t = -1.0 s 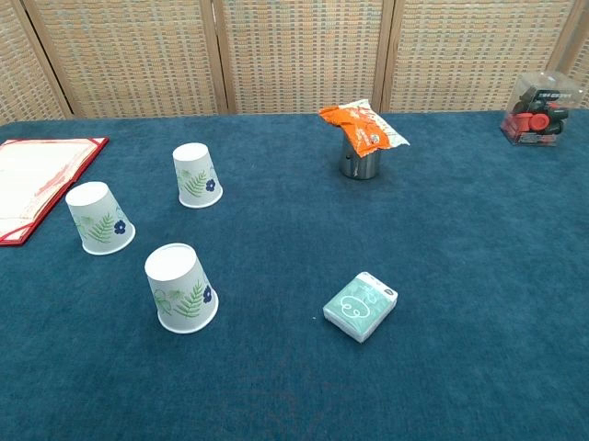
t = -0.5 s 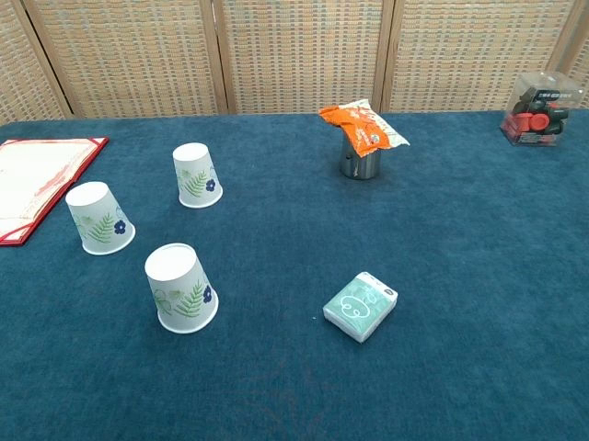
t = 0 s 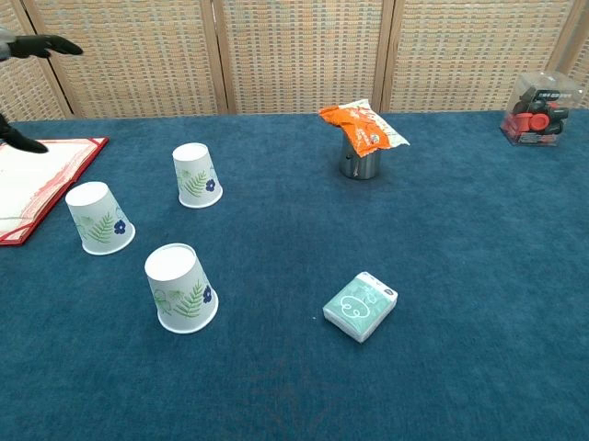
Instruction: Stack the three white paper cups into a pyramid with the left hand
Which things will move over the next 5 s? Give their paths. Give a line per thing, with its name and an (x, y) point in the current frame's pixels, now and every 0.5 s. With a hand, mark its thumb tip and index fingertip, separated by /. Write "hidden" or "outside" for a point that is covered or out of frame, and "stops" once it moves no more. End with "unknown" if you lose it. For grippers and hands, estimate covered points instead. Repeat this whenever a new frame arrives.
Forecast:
white paper cup with leaf print: (196, 175) (196, 175) (197, 175) (200, 174) (188, 188) (153, 207) (146, 217) (147, 223) stops
left robot hand: (47, 150)/(82, 51) (148, 174)/(171, 111) (193, 180)/(206, 139) (205, 178)/(211, 144) (188, 194)/(204, 157) (152, 215)/(171, 176) (144, 225)/(163, 187) (140, 231)/(168, 181) (138, 233)/(204, 135) (134, 287)/(228, 203) (157, 299)/(217, 252)

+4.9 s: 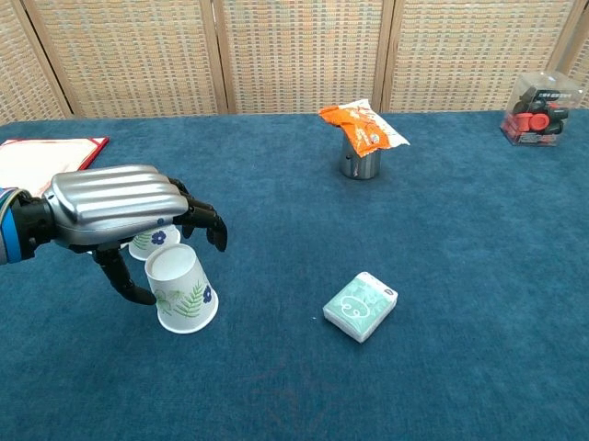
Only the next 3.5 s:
white paper cup with leaf print: (180, 289) (181, 282) (175, 216) (90, 167) (77, 153) (100, 162) (103, 170) (103, 169)
left robot hand: (156, 300)/(222, 250) (164, 295)/(200, 258) (160, 229)/(187, 188) (79, 175)/(98, 138) (67, 158)/(83, 124) (91, 168)/(108, 133) (87, 169)/(119, 122) (61, 141)/(114, 43)

